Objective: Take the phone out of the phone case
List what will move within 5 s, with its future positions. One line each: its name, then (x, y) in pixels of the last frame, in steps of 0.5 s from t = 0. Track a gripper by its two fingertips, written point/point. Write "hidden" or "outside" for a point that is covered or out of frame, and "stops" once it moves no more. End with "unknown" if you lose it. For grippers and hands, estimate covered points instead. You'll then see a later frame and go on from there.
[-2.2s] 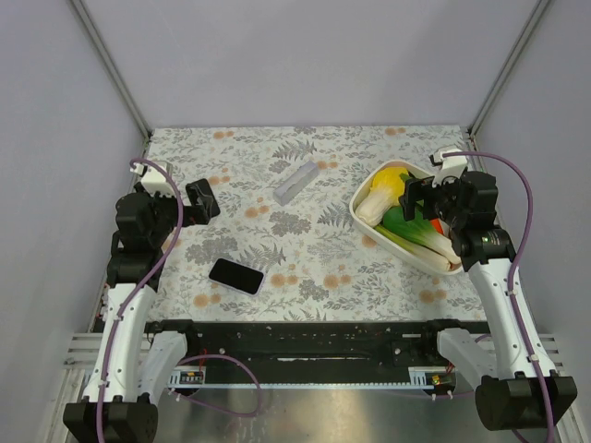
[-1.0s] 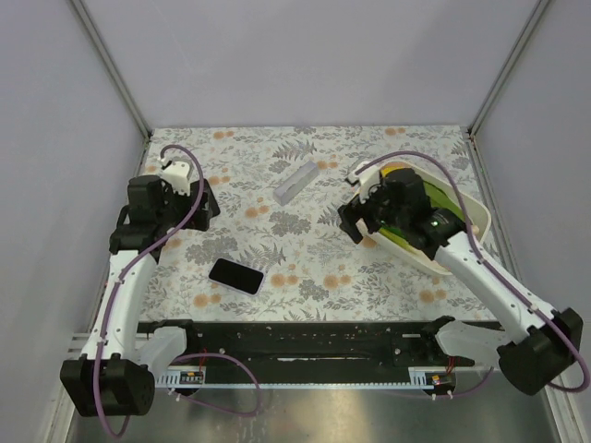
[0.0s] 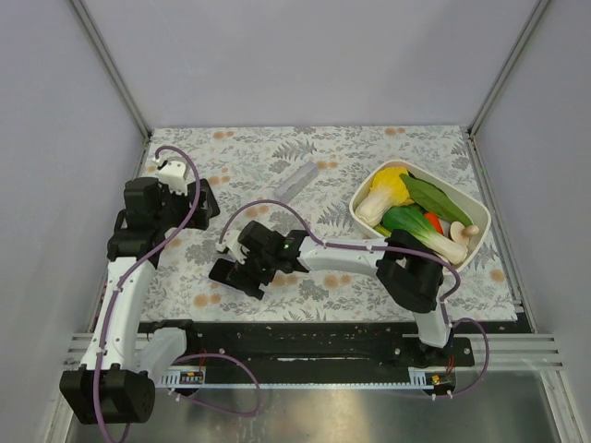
black phone in lilac case: (236, 276) (236, 276) (236, 276) (245, 278) (264, 277) (293, 266) (297, 261) (297, 260) (297, 258) (297, 256) (297, 250)
left gripper: (206, 228)/(209, 205) (206, 227)/(209, 204) (206, 227)/(209, 204) (207, 230)/(212, 208) (209, 238)/(218, 217) (213, 252)/(229, 234) (220, 267)/(241, 253) (242, 275)/(257, 256) (280, 274)/(279, 232) (295, 279)/(293, 241) (295, 263)/(294, 242)
right gripper: (259, 298)/(235, 272) (253, 298)/(231, 274) (249, 299)/(227, 274) (257, 301)/(233, 277) (278, 298)/(253, 277) (304, 285)/(281, 264) (307, 277)/(287, 254) (307, 271)/(292, 245) (312, 267)/(298, 239) (316, 261)/(297, 235) (316, 252)/(298, 229)

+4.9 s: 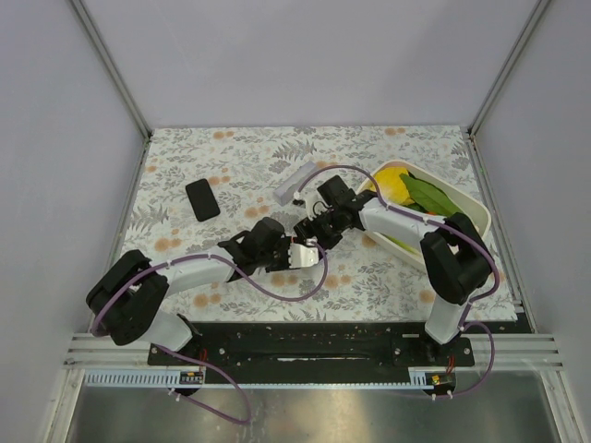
black phone in lilac case: (297, 252) (296, 246) (293, 238) (286, 230) (282, 226) (284, 226) (285, 226) (287, 226) stops
left gripper: (295, 266)/(295, 243) (295, 256)/(290, 241) (291, 245)/(285, 233) (284, 238)/(279, 228) (280, 235)/(276, 226) (282, 235)/(277, 225) (284, 235)/(278, 224) (285, 235)/(280, 223) (287, 234)/(281, 223) stops
right gripper: (317, 254)/(297, 230) (314, 247)/(298, 225) (319, 237)/(312, 216) (320, 221)/(329, 197) (316, 210)/(328, 185) stops

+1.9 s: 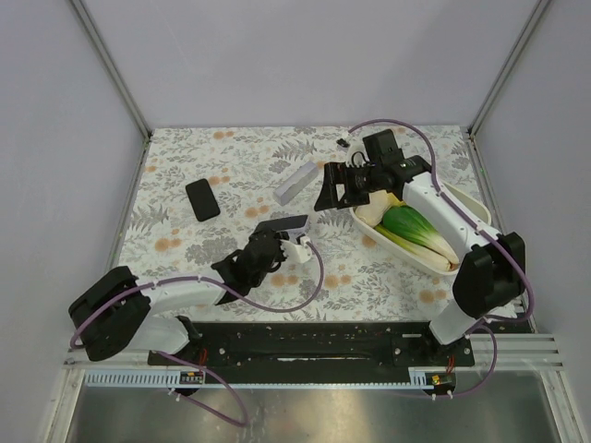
black phone in lilac case: (282, 226) (283, 226) (285, 226) (286, 226) (288, 226) (289, 226) (291, 227) (292, 227) stops
left gripper: (280, 235)/(275, 226) (281, 235)/(277, 225) (283, 235)/(278, 224) (285, 235)/(279, 224) (287, 234)/(281, 223) (288, 234)/(282, 222) (290, 234)/(284, 221) (292, 234)/(285, 220) (293, 234)/(286, 220) stops

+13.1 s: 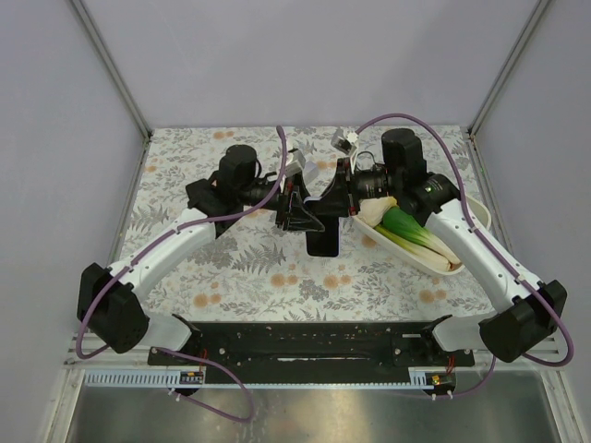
black phone in lilac case: (322, 228) (322, 230) (321, 230) (321, 228) (316, 246) (310, 267) (306, 283) stops
left gripper: (324, 230)/(312, 205) (324, 229)/(312, 204) (324, 227)/(312, 203) (325, 224)/(311, 201) (318, 224)/(307, 206) (310, 225)/(303, 213) (305, 230)/(299, 222) (310, 247)/(300, 238) (314, 264)/(300, 253) (319, 281)/(301, 268) (319, 283)/(302, 270)
right gripper: (309, 211)/(316, 201) (309, 211)/(316, 201) (309, 209)/(316, 200) (309, 207)/(317, 198) (315, 209)/(323, 200) (322, 211)/(330, 203) (330, 215)/(337, 207) (344, 224)/(346, 215) (359, 233)/(355, 223) (373, 242)/(364, 232) (378, 245)/(366, 235)

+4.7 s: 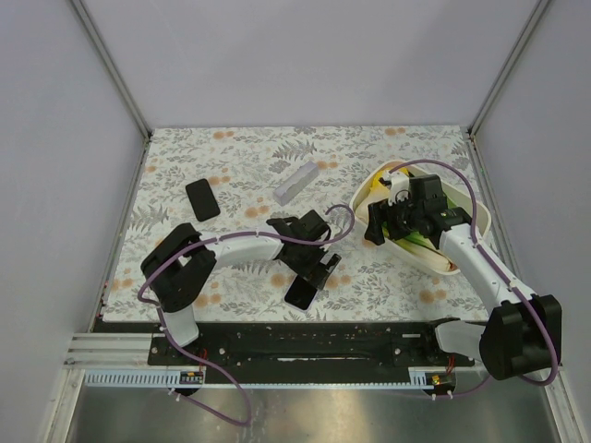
left gripper: (320, 287)/(301, 273) (319, 281)/(302, 269) (317, 274)/(303, 264) (315, 268)/(304, 259) (317, 279)/(303, 263) (317, 287)/(303, 267) stops
right gripper: (378, 245)/(367, 234) (378, 245)/(366, 235) (379, 245)/(366, 236) (379, 245)/(365, 237) (377, 246)/(362, 240) (375, 246)/(360, 242) (375, 246)/(360, 242) (374, 246)/(359, 242) (375, 246)/(361, 242) (376, 245)/(362, 241) (370, 246)/(356, 244)

